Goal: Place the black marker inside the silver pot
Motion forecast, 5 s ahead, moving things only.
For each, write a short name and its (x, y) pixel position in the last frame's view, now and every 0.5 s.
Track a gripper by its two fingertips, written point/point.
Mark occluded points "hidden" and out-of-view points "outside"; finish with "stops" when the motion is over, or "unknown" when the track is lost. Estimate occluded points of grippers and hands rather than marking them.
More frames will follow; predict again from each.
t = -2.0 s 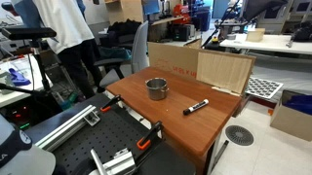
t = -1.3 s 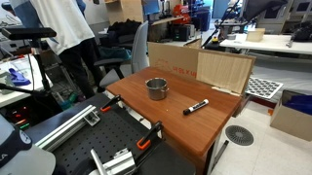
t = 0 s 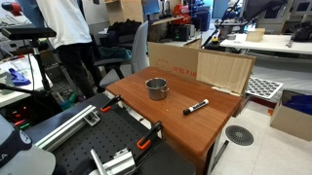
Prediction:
gripper: outside/(98, 3) outside/(98, 3) outside/(98, 3) outside/(98, 3) outside/(98, 3) outside/(98, 3) outside/(99, 3) (128, 2)/(113, 7) (149, 19)/(133, 20) (169, 47)/(153, 43) (179, 66)/(164, 60)

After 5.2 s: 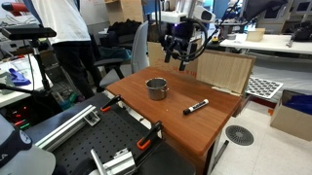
black and white marker: (196, 107) (196, 107) (196, 107) (196, 107) (196, 107) (196, 107) (195, 103) (194, 91) (187, 78) (176, 75) (166, 72)
gripper: (181, 71)/(167, 63) (189, 84)/(176, 75) (195, 101)/(183, 90) (203, 111)/(191, 99) (211, 112)/(199, 101) (209, 108)/(203, 102) (209, 105)/(206, 102) (210, 92)/(207, 90) (202, 69)/(199, 67) (185, 61)/(182, 58) (176, 62)/(173, 60)

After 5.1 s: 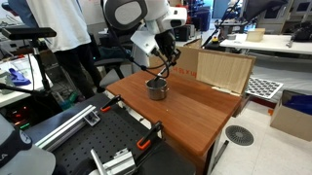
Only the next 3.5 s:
black and white marker: (163, 71) (162, 76) (160, 80) (159, 85) stops
gripper: (174, 64)/(171, 62) (171, 76)/(168, 75) (174, 81)/(169, 78) (177, 81)/(165, 75) (179, 68)/(166, 62) (175, 68)/(162, 62) stops

